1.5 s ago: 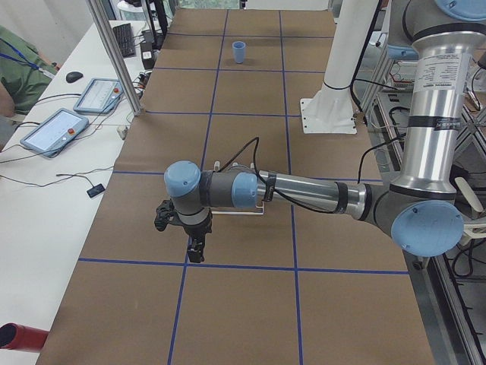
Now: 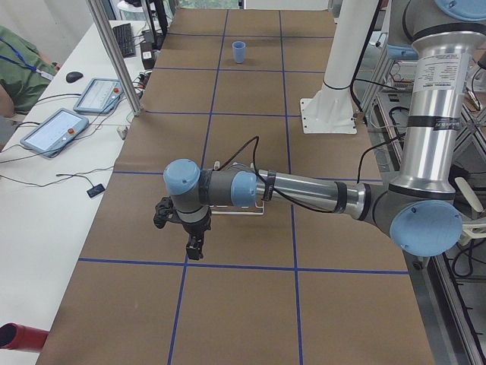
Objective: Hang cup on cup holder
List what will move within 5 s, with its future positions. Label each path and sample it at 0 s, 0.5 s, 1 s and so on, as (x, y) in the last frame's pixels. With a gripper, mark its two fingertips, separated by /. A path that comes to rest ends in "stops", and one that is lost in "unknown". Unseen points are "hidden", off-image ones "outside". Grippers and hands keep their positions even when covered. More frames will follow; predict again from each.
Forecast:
light blue cup: (239, 52) (239, 52) (239, 52) (239, 52) (239, 52) (239, 52) (238, 52) (236, 52) (229, 50) (222, 47) (230, 44)
left black gripper: (194, 259)/(197, 256) (192, 257)/(195, 254) (190, 254)/(193, 251) (189, 252)/(192, 249) (187, 250)/(191, 247) (186, 248)/(190, 246) (185, 247)/(189, 244) (184, 246)/(188, 243) (175, 214)/(178, 211) (168, 174)/(171, 171) (188, 127)/(192, 126)
right black gripper: outside outside (233, 15)/(235, 14) (234, 24)/(236, 23) (236, 35)/(238, 34) (237, 44)/(238, 42) (236, 44)/(237, 43) (235, 45)/(236, 43) (229, 41)/(230, 39) (224, 36)/(225, 35) (232, 33)/(234, 32)

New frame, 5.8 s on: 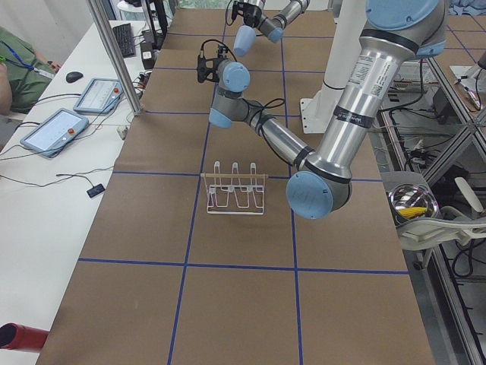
light blue cup: (244, 40) (249, 32) (254, 25) (255, 24) (256, 24) (257, 23) (258, 21) hidden hidden hidden hidden
left black gripper: (220, 52)/(226, 52) (232, 40)/(240, 42) (244, 29)/(254, 32) (246, 27)/(254, 30) (248, 24)/(255, 27) (250, 22)/(256, 25) (251, 21)/(256, 24) (244, 27)/(248, 29) (235, 34)/(239, 36) (225, 43)/(229, 45) (205, 70)/(208, 70)
right black gripper: (247, 29)/(249, 27) (251, 23)/(253, 21) (254, 17)/(257, 15) (255, 17)/(257, 15) (256, 16)/(258, 14) (257, 16)/(259, 14) (256, 15)/(259, 12) (247, 18)/(250, 16) (237, 21)/(240, 20) (227, 23)/(230, 22) (214, 15)/(216, 14)

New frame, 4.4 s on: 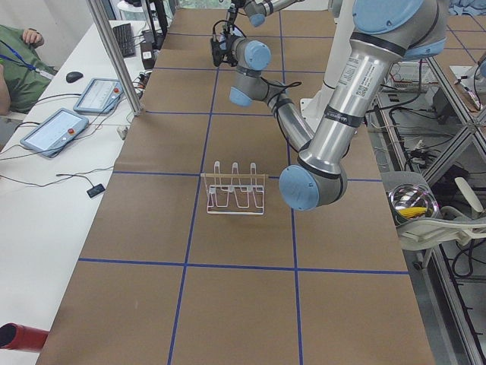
light blue cup: hidden hidden (189, 90) (189, 122) (194, 139) (202, 149) (210, 158) (215, 163) (218, 167) (219, 171) hidden
left black gripper: (228, 40)/(232, 41) (207, 66)/(211, 67) (188, 93)/(191, 92) (181, 121)/(184, 119) (184, 137)/(187, 135) (191, 147)/(195, 145) (198, 156)/(201, 154) (204, 162)/(206, 160) (207, 166)/(210, 163) (209, 167)/(212, 164) (200, 191)/(204, 189)
right black gripper: (229, 24)/(232, 24) (216, 16)/(218, 15) (204, 9)/(206, 8) (215, 13)/(217, 12) (220, 15)/(222, 14) (223, 16)/(225, 15) (225, 17)/(227, 16) (225, 17)/(227, 16) (225, 16)/(227, 16) (225, 16)/(227, 15) outside

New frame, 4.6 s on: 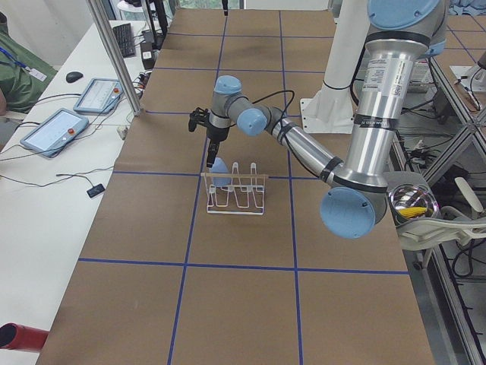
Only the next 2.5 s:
left black gripper: (209, 167)/(212, 164) (199, 195)/(202, 193) (189, 223)/(193, 221) (183, 247)/(187, 247) (192, 262)/(196, 261) (199, 272)/(203, 271)

